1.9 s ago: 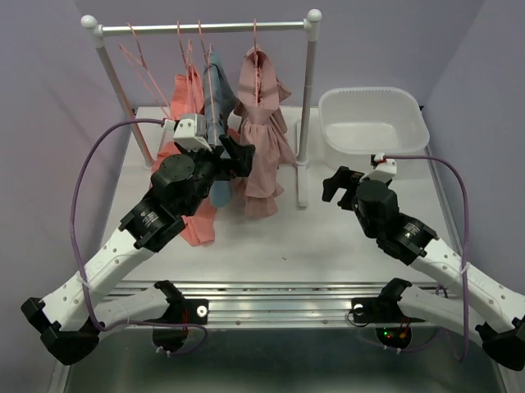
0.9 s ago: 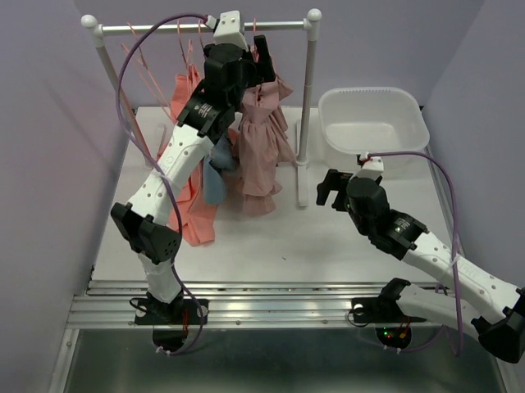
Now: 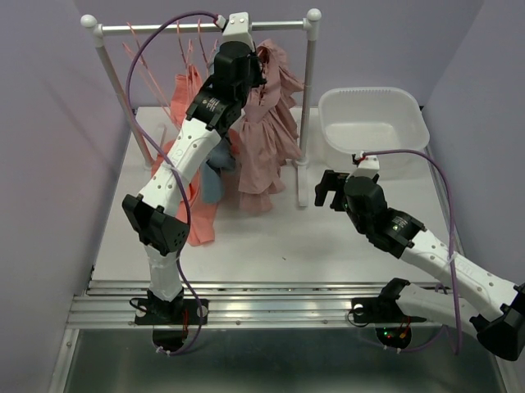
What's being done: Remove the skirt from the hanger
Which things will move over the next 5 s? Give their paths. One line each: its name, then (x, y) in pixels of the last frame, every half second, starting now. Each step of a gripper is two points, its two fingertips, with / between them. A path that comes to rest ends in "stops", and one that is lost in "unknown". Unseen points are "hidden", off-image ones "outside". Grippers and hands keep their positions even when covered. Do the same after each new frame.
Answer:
dusty pink ruffled skirt: (267, 129) (263, 125) (256, 149) (256, 185) (258, 197) (258, 197) (260, 199) (258, 207) (256, 204) (260, 199) (265, 196)
pink wire hanger: (259, 84) (257, 78) (256, 106) (256, 148) (255, 162) (254, 162) (255, 163) (253, 172) (255, 169) (253, 173) (246, 182)
robot's left gripper: (255, 63)/(255, 63) (252, 55)/(253, 55) (255, 90)/(255, 90) (253, 133)/(254, 133) (255, 140)/(255, 140) (256, 141)/(257, 141) (257, 141)/(258, 141) (254, 142)/(254, 142) (250, 138)/(250, 137) (250, 141)/(250, 141) (248, 156)/(248, 156)
robot's right gripper: (318, 185)/(347, 187) (316, 185)/(346, 186) (303, 195)/(329, 186) (279, 217)/(293, 193) (261, 202)/(269, 174) (253, 207)/(255, 187) (251, 198)/(251, 197) (240, 235)/(240, 235) (261, 237)/(261, 237) (279, 204)/(279, 204) (286, 178)/(286, 178)

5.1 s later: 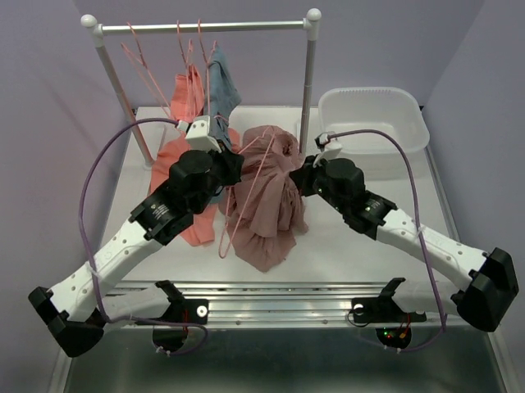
dusty pink ruffled skirt: (266, 195) (317, 156) (366, 83) (378, 87) (367, 106) (371, 125) stops
pink wire hanger: (244, 184) (238, 198) (242, 199) (244, 198) (247, 199) (250, 193) (254, 174) (258, 127) (263, 85) (267, 62) (274, 56)
robot's left gripper: (242, 156)/(242, 156) (237, 173)/(237, 173) (242, 175)/(243, 175) (245, 174)/(246, 174) (248, 176)/(248, 176) (251, 170)/(251, 170) (255, 151)/(255, 151) (258, 104)/(258, 104) (262, 58)/(263, 58) (265, 42)/(266, 42) (274, 28)/(274, 28)
robot's right gripper: (292, 171)/(292, 171) (341, 79)/(341, 79) outside (419, 4)/(419, 4) (404, 34)/(404, 34) (393, 97)/(393, 97) (367, 122)/(387, 131) (382, 75)/(409, 86) (380, 118)/(406, 129) (386, 125)/(412, 136) (386, 127)/(412, 139)

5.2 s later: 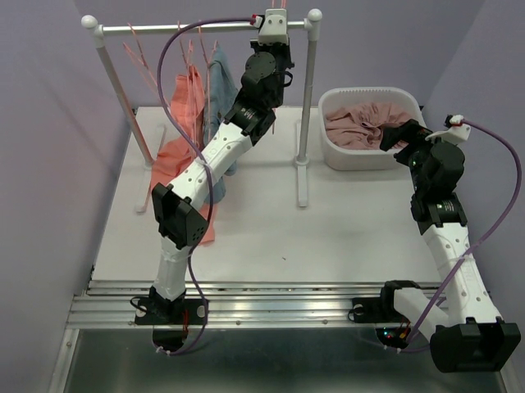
blue denim skirt: (218, 129) (218, 129) (218, 129) (218, 129) (218, 129) (218, 129) (218, 129) (220, 128) (231, 123) (225, 120) (226, 110)
pink wire hanger: (277, 54) (280, 57) (278, 73) (275, 86) (276, 88) (277, 88) (281, 87) (279, 86) (277, 80) (284, 84) (277, 81)
pink wire hanger: (208, 88) (208, 88) (208, 88) (208, 88) (208, 88) (208, 88) (209, 88) (211, 87) (218, 84) (218, 78) (213, 75)
robot's left gripper: (277, 31)/(277, 31) (279, 40)/(280, 40) (279, 53)/(283, 53) (266, 59)/(299, 60) (256, 81)/(292, 87) (196, 89)/(232, 84) (201, 92)/(233, 89) (212, 83)/(225, 82) (218, 76)/(218, 76) (217, 73)/(217, 73) (214, 66)/(214, 66)
robot's right gripper: (386, 127)/(413, 139) (387, 128)/(413, 140) (387, 129)/(413, 141) (386, 129)/(412, 141) (384, 136)/(410, 147) (376, 138)/(402, 148) (374, 139)/(399, 149) stops

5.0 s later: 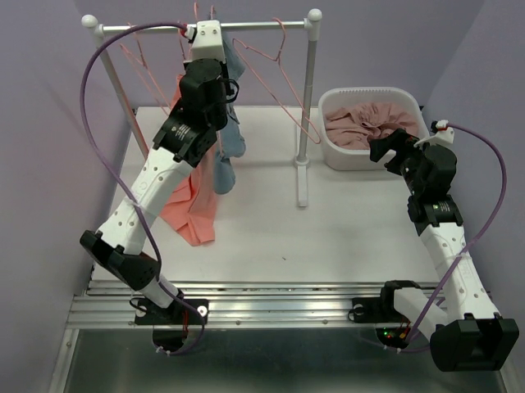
blue denim skirt: (226, 108) (236, 157) (243, 195) (243, 201) (244, 201) (244, 200) (249, 195) (277, 183) (321, 179) (361, 139) (381, 88)
pink wire hanger: (213, 74) (223, 131) (232, 174) (236, 178) (236, 178) (235, 178) (231, 179) (225, 185) (224, 189) (226, 189) (229, 190)
robot's left gripper: (214, 66)/(214, 66) (226, 117)/(226, 117) (233, 162)/(233, 162) (238, 165)/(238, 165) (238, 164)/(238, 164) (239, 164)/(239, 164) (230, 164)/(230, 164) (216, 176)/(216, 176) (211, 178)/(211, 178) (217, 179)/(217, 179) (221, 178)/(221, 178)
robot's right gripper: (371, 140)/(395, 150) (368, 145)/(393, 151) (341, 174)/(360, 167) (273, 248)/(283, 223) (252, 255)/(260, 226) (245, 235)/(251, 219) (262, 218)/(262, 217) (338, 172)/(338, 172) (382, 135)/(382, 135) (402, 68)/(403, 68) outside

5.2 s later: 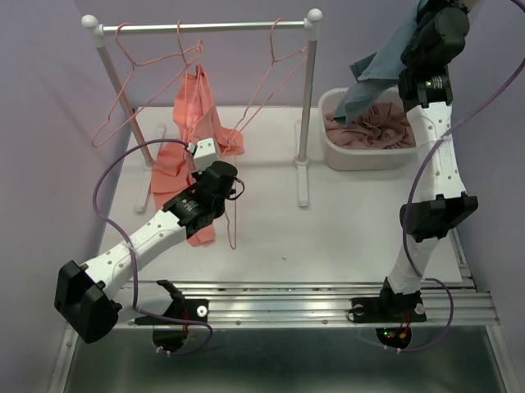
blue denim skirt: (390, 64) (378, 85) (363, 107) (364, 115) (365, 123) stops
pink wire hanger: (230, 190) (229, 191) (229, 191) (229, 186) (228, 181) (230, 168) (227, 135) (226, 99) (226, 72) (236, 63) (232, 69)
robot's left gripper: (221, 179)/(221, 179) (221, 182)/(221, 182) (219, 181)/(219, 181) (220, 172)/(220, 172) (219, 168)/(219, 168) (222, 158)/(222, 158) (217, 125)/(217, 125) (227, 82)/(227, 82) (225, 61)/(225, 61) (235, 50)/(235, 50) (229, 53)/(229, 53)
robot's right gripper: outside (400, 33)/(400, 33) (392, 69)/(392, 69) (393, 128)/(393, 128) (385, 122)/(406, 135) (403, 90)/(428, 105) (395, 92)/(421, 105) (393, 102)/(420, 114) (399, 104)/(428, 116) stops

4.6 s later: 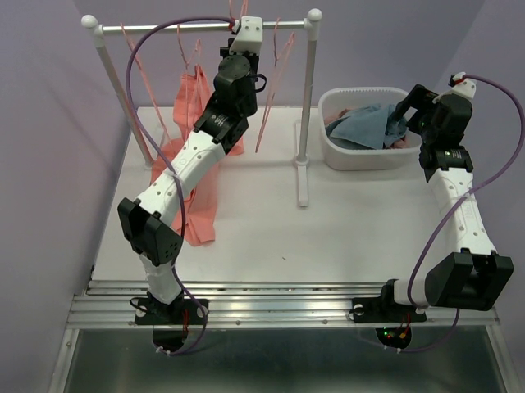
coral skirt: (193, 160) (193, 160) (193, 160) (193, 160) (193, 160) (193, 160) (193, 160) (194, 160) (194, 158) (193, 147) (196, 167)
pink wire hanger: (238, 64) (231, 70) (230, 76) (230, 82) (232, 84) (233, 84) (235, 85) (238, 85) (233, 84) (231, 83) (239, 83)
pink wire hanger: (190, 89) (190, 89) (190, 89) (190, 89) (190, 89) (190, 89) (190, 89) (190, 88) (188, 86) (173, 77) (184, 110)
robot's left gripper: (235, 49)/(235, 49) (229, 57)/(229, 57) (230, 66)/(230, 66) (226, 69)/(238, 69) (211, 71)/(245, 72) (188, 72)/(226, 72) (174, 83)/(207, 81) (191, 74)/(191, 74) (186, 74)/(186, 74) (173, 62)/(173, 62) (185, 99)/(185, 99)
robot's right gripper: (401, 104)/(429, 116) (402, 104)/(431, 117) (403, 104)/(431, 117) (401, 106)/(430, 118) (399, 106)/(427, 118) (398, 114)/(426, 126) (398, 114)/(426, 125) (398, 114)/(425, 125) (396, 114)/(424, 125) (391, 115)/(419, 125) (388, 117)/(415, 126)

